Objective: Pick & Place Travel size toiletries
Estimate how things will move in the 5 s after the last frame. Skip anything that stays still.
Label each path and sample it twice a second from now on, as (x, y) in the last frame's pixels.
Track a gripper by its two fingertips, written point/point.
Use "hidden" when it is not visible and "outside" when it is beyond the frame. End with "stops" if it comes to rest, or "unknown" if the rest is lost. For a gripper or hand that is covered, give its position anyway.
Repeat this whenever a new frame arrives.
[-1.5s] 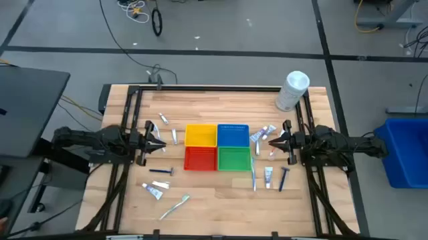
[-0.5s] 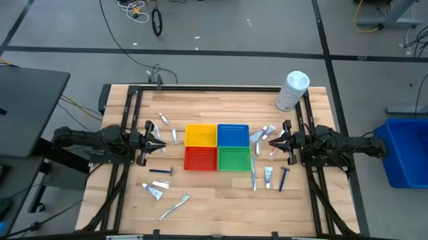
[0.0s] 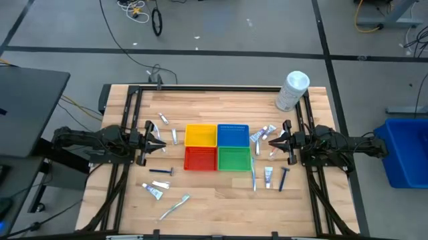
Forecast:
robot's left gripper: (166, 144)/(166, 146) (166, 144)/(166, 146) (166, 144)/(166, 146) (165, 144)/(164, 146) (162, 141)/(161, 143) (153, 129)/(153, 131) (159, 122)/(159, 124) (173, 121)/(173, 123) (178, 123)/(178, 125) (180, 125)/(180, 127) (180, 112)/(180, 114)

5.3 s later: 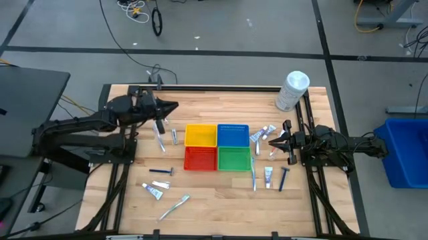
robot's left gripper: (178, 102)/(179, 104) (177, 101)/(177, 103) (176, 106)/(176, 108) (180, 105)/(180, 107) (173, 98)/(174, 100) (164, 93)/(165, 95) (163, 102)/(164, 104) (162, 107)/(163, 109) (161, 111)/(162, 112) (162, 113)/(163, 113) (156, 114)/(157, 113)

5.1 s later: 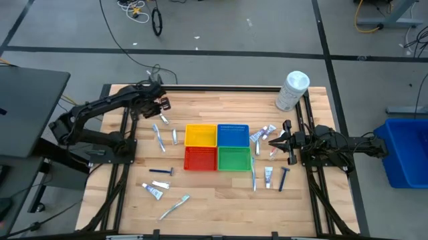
robot's left gripper: (157, 115)/(158, 114) (162, 116)/(163, 115) (159, 118)/(166, 114) (159, 116)/(167, 111) (159, 118)/(166, 114) (161, 121)/(169, 116) (161, 123)/(168, 119) (162, 122)/(170, 117) (162, 124)/(169, 120) stops

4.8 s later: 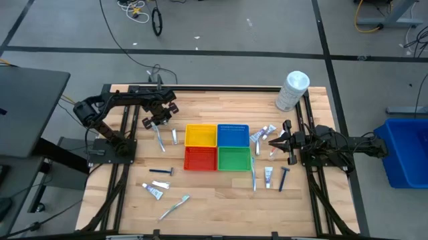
small white toothpaste tube: (163, 119) (163, 119) (164, 119) (165, 118) (166, 117) (167, 117) hidden (185, 112) (194, 120) (200, 124) (200, 127)
robot's left gripper: (164, 123)/(168, 121) (165, 123)/(167, 122) (165, 124)/(168, 123) (166, 122)/(168, 121) (168, 122)/(171, 121) (169, 120)/(172, 120) (177, 114)/(180, 114) (182, 115)/(184, 116) (192, 123)/(194, 126) (197, 126)/(198, 129) (197, 131)/(198, 133)

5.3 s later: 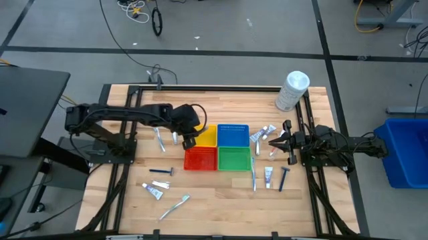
small white toothpaste tube: (199, 130) (199, 136) (200, 133) (201, 134) (201, 136) (201, 141) stops
robot's left gripper: (197, 133)/(198, 136) (196, 137)/(197, 140) (196, 135)/(197, 137) (197, 137)/(198, 139) (196, 136)/(198, 140) (196, 136)/(198, 141) (197, 138)/(198, 140) (198, 137)/(198, 137) (194, 132)/(194, 132) (184, 129)/(184, 130) (181, 129)/(181, 129)

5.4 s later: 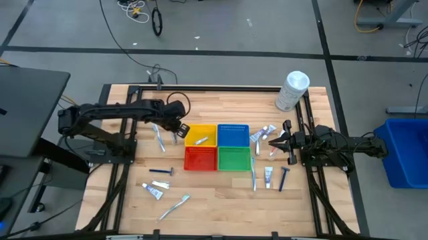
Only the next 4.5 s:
robot's left gripper: (180, 128)/(180, 128) (175, 129)/(176, 129) (174, 129)/(174, 129) (174, 131)/(174, 131) (172, 130)/(175, 130) (171, 129)/(177, 129) (171, 131)/(178, 130) stops

